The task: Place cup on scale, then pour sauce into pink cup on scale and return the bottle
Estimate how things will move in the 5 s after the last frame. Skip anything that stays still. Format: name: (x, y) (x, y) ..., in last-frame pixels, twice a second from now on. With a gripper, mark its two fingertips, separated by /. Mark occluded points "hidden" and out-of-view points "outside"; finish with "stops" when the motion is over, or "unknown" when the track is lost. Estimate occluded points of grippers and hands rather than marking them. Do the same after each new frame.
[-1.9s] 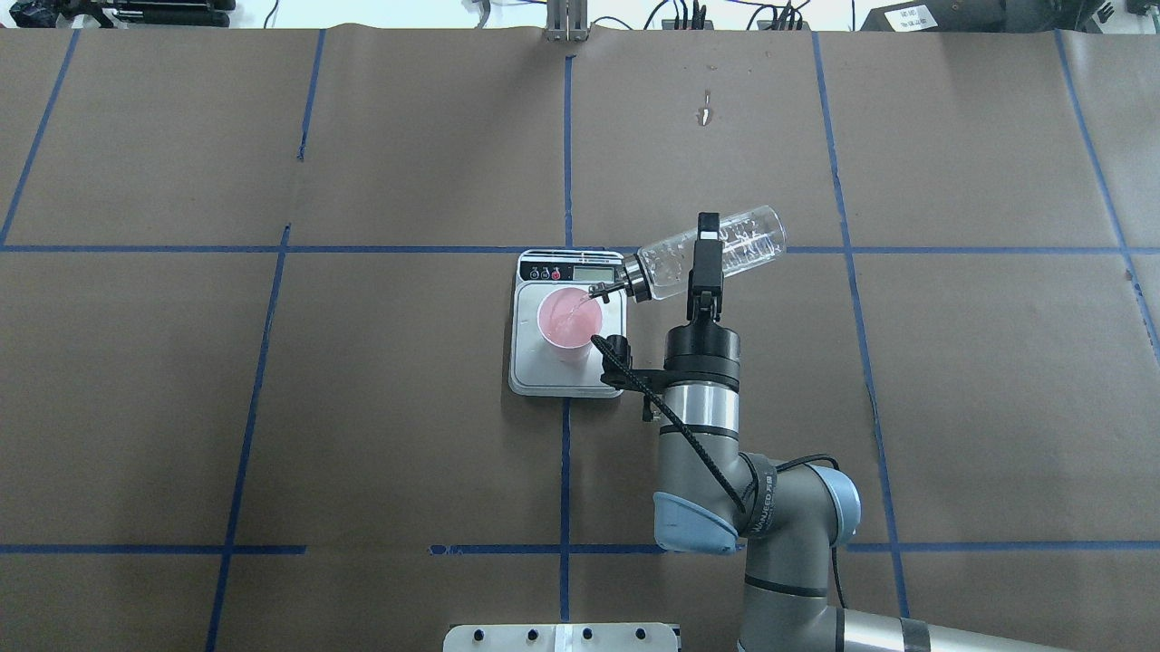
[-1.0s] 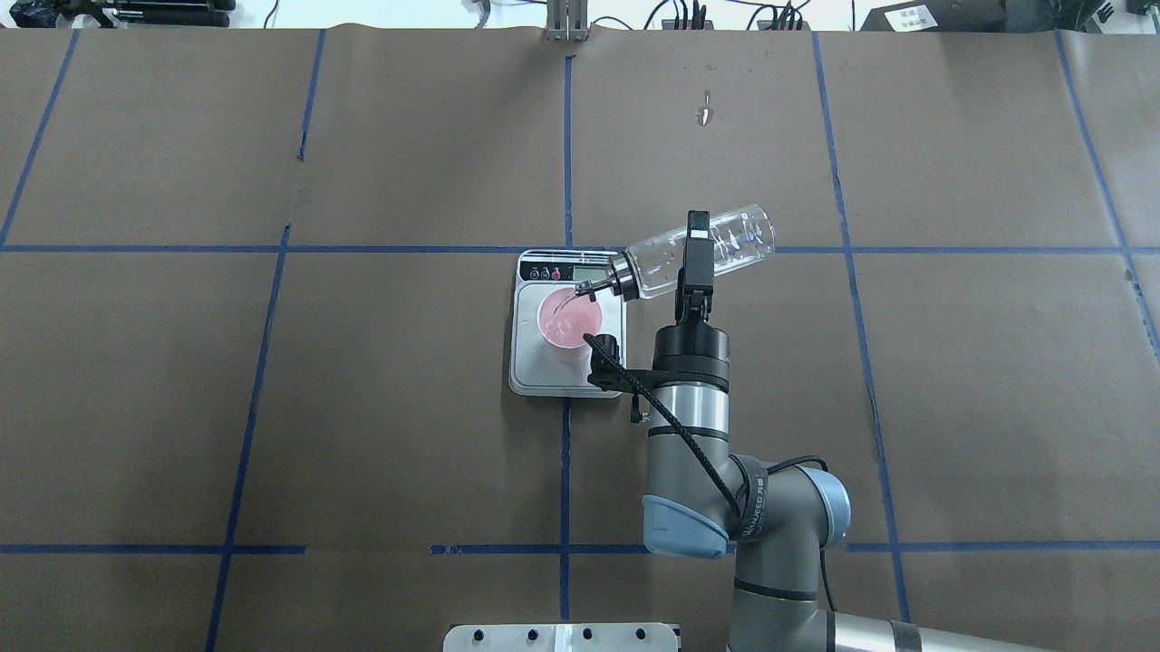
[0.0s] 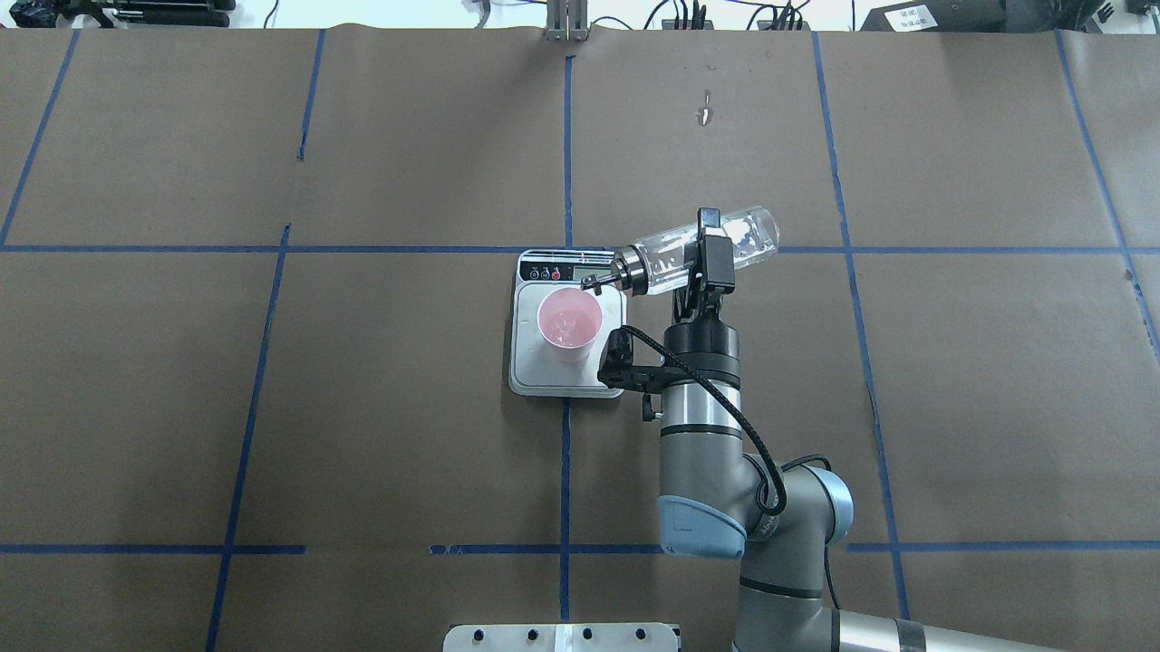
clear glass bottle with metal spout: (696, 254) (693, 255) (711, 256) (754, 251) (815, 235) (874, 221) (880, 229) (889, 234) (898, 238) (899, 242) (895, 249)
robot's right gripper: (691, 241)/(706, 213) (681, 242)/(707, 215) (696, 247)/(735, 221) (720, 245)/(767, 222) (787, 236)/(836, 210) (827, 235)/(877, 216) (830, 236)/(878, 226) (844, 238)/(889, 230) (853, 242)/(899, 233) (854, 247)/(899, 236) (849, 253)/(893, 242)

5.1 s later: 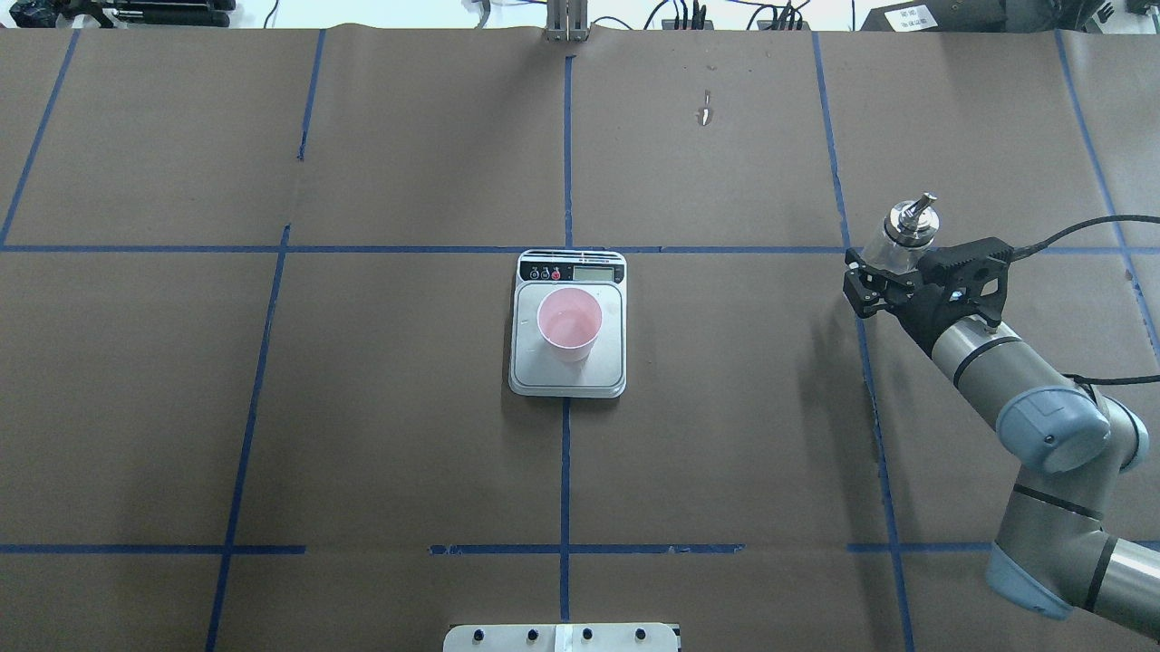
clear glass bottle with metal spout: (894, 252) (889, 260) (886, 261) (882, 263) (878, 268) (874, 273) stops
robot's right gripper: (847, 255)/(892, 244) (844, 264)/(888, 252) (841, 265)/(885, 253) (837, 263)/(882, 251) (834, 265)/(887, 252) (834, 269)/(897, 253) (833, 277)/(896, 259) (847, 298)/(910, 278) (898, 318)/(965, 295) (955, 341)/(1025, 314) (1005, 296)/(1077, 273)

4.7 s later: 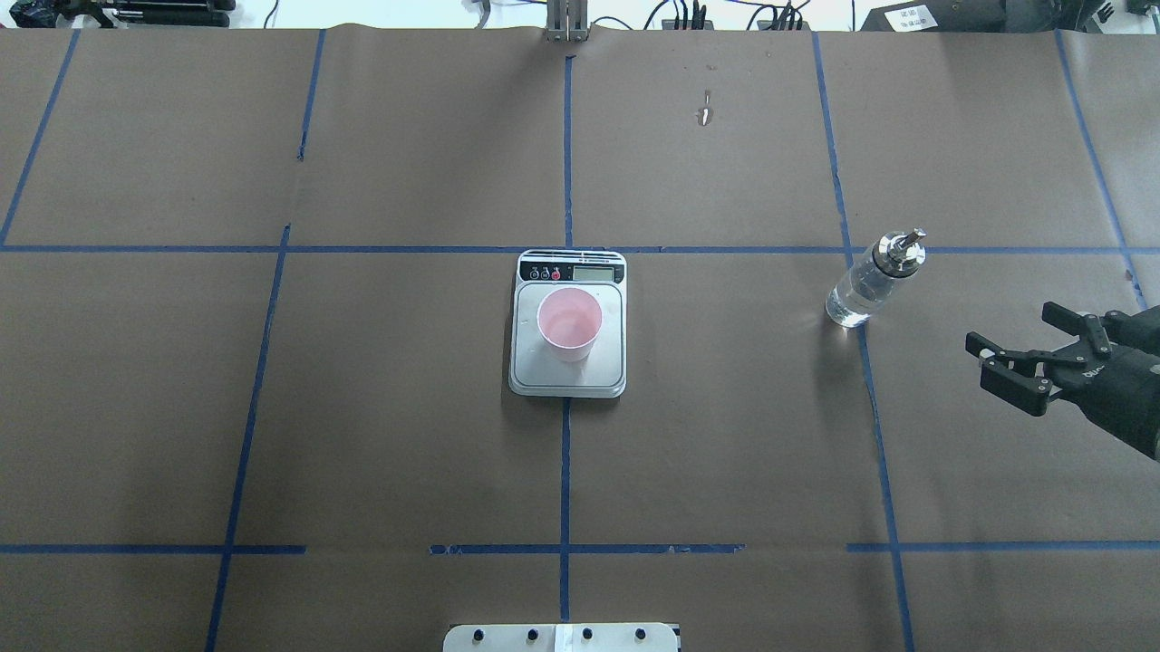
robot's right gripper: (969, 335)/(1040, 307) (1061, 253)/(1130, 233) outside outside outside outside outside outside outside outside outside

